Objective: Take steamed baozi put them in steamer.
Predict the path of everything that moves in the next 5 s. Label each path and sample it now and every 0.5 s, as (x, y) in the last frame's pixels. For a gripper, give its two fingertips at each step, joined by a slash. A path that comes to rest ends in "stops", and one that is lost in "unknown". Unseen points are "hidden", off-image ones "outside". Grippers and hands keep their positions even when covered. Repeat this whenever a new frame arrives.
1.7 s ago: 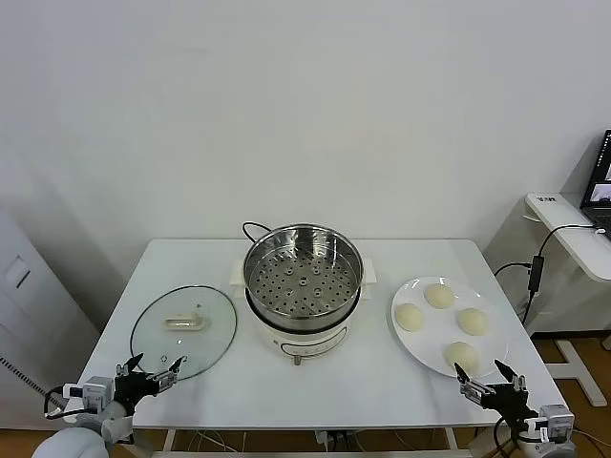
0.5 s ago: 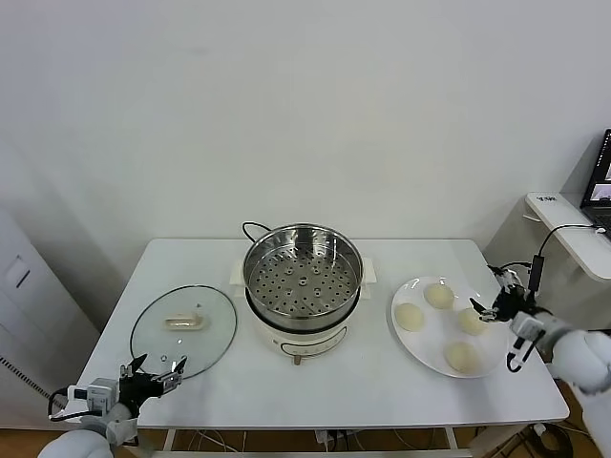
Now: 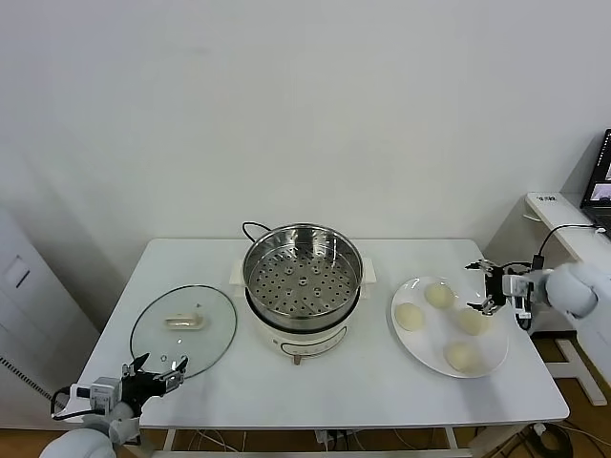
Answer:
white steamed baozi: (439, 295) (439, 295) (439, 295) (439, 294) (437, 285) (414, 241) (357, 221) (333, 230) (320, 244) (306, 258) (306, 258)
robot's right gripper: (470, 270)/(470, 304) (453, 274)/(461, 305) (443, 279)/(453, 308) (440, 283)/(447, 307) (438, 279)/(443, 295) (413, 232)/(422, 248) (346, 210)/(362, 223) (314, 231)/(332, 238) (301, 247)/(319, 252) (297, 254)/(319, 260) (300, 241)/(331, 252)

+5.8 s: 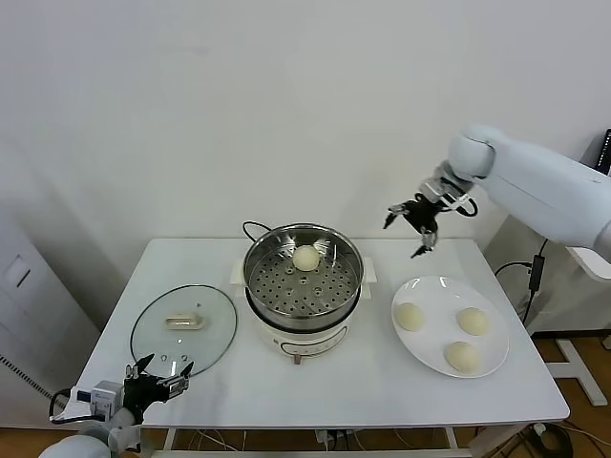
white steamed baozi: (410, 317) (410, 317) (410, 317) (410, 317) (401, 292) (393, 267) (385, 242) (329, 246) (293, 260) (280, 272) (274, 280)
robot's right gripper: (392, 233)/(415, 261) (412, 266)/(427, 296) (410, 292)/(423, 322) (409, 303)/(420, 331) (409, 310)/(415, 327) (415, 282)/(422, 300) (384, 236)/(388, 254) (328, 234)/(328, 252) (297, 257)/(296, 275) (285, 269)/(283, 287) (289, 259)/(285, 288)

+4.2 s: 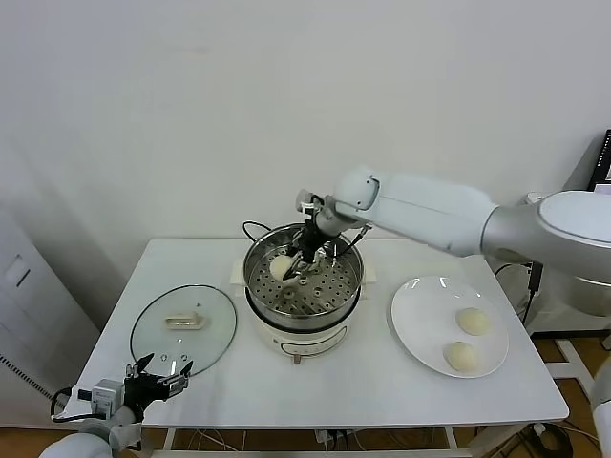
white steamed baozi: (284, 268) (278, 275) (274, 280) stops
white steamed baozi: (462, 357) (462, 357) (462, 357) (462, 357) (462, 357) (462, 357) (462, 357) (462, 355) (445, 315) (384, 255) (322, 253)
robot's right gripper: (290, 263)/(289, 281) (284, 269)/(281, 290) (305, 248)/(303, 278) (403, 245)/(410, 277) (457, 291)/(470, 325) (465, 325)/(481, 358) (460, 339)/(475, 371) (460, 352)/(469, 372) (455, 314)/(464, 332) (379, 238)/(391, 255) (308, 249)/(327, 261)

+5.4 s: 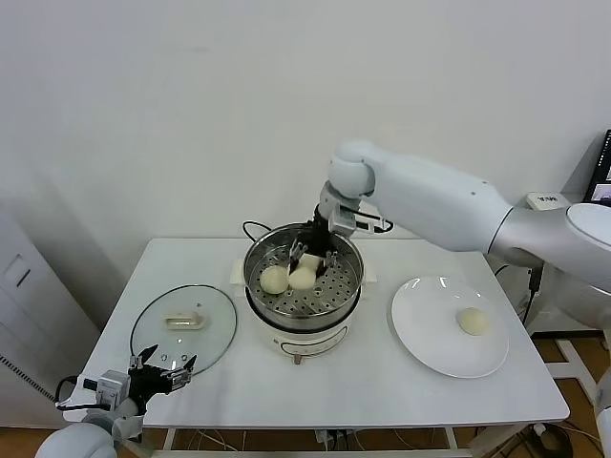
white steamed baozi: (303, 277) (302, 301) (297, 304) stops
white steamed baozi: (473, 321) (473, 321) (473, 321) (473, 321) (473, 321) (473, 321) (473, 321) (473, 321) (473, 321) (471, 296) (421, 250)
robot's right gripper: (294, 277)/(316, 283) (293, 302)/(315, 304) (288, 297)/(324, 301) (327, 246)/(361, 261) (421, 235)/(446, 264) (469, 272)/(487, 303) (474, 294)/(488, 324) (472, 305)/(484, 335) (471, 315)/(478, 332) (470, 292)/(476, 309) (425, 244)/(428, 261)

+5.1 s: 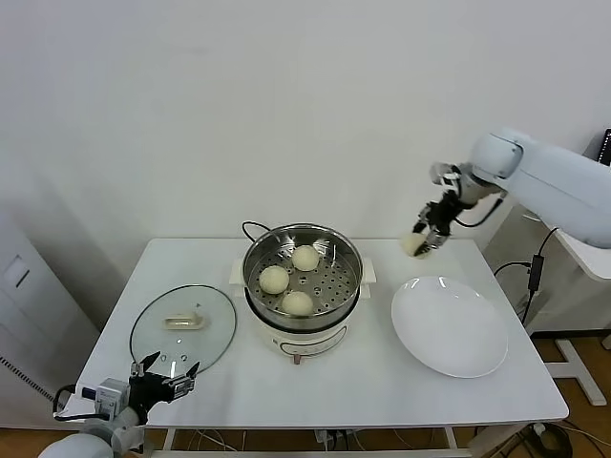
white steamed baozi: (414, 244) (358, 243) (343, 261) (333, 278) stops
robot's left gripper: (158, 356)/(196, 364) (159, 355)/(196, 363) (160, 354)/(197, 362) (159, 354)/(197, 363) (157, 354)/(194, 362) (156, 345)/(193, 352) (158, 328)/(195, 336) (145, 303)/(179, 322) (162, 301)/(176, 326) (175, 309)/(179, 331) (176, 304)/(179, 326)
robot's right gripper: (417, 241)/(420, 257) (362, 239)/(363, 254) (345, 259)/(345, 275) (335, 271)/(336, 290) (338, 249)/(334, 277) (350, 200)/(334, 222) (418, 201)/(390, 213) (477, 257)/(443, 262) (483, 284)/(448, 287) (475, 293)/(441, 297) (469, 299)/(436, 305)

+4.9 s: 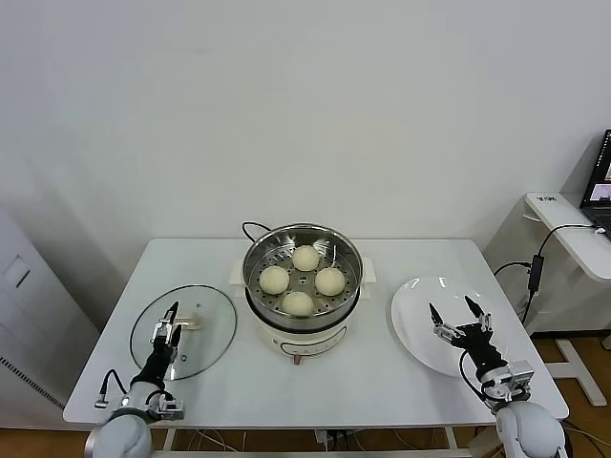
glass lid with cream handle: (183, 332) (180, 329) (177, 327) (188, 306) (203, 281) (218, 256) (262, 260) (284, 261) (296, 266) (303, 269) (303, 270)
robot's left gripper: (176, 306)/(179, 328) (178, 294)/(183, 315) (177, 298)/(179, 307) (157, 278)/(158, 280) (151, 241)/(152, 243) (211, 225)/(211, 227) (259, 228)/(259, 230) (282, 228)/(283, 230) (299, 232)/(299, 234) (304, 237)/(304, 239) (302, 239)/(302, 241)
robot's right gripper: (470, 299)/(436, 304) (471, 302)/(437, 307) (470, 303)/(436, 308) (471, 299)/(437, 304) (480, 293)/(446, 298) (485, 292)/(450, 297) (485, 296)/(451, 300) (485, 299)/(451, 304) stops

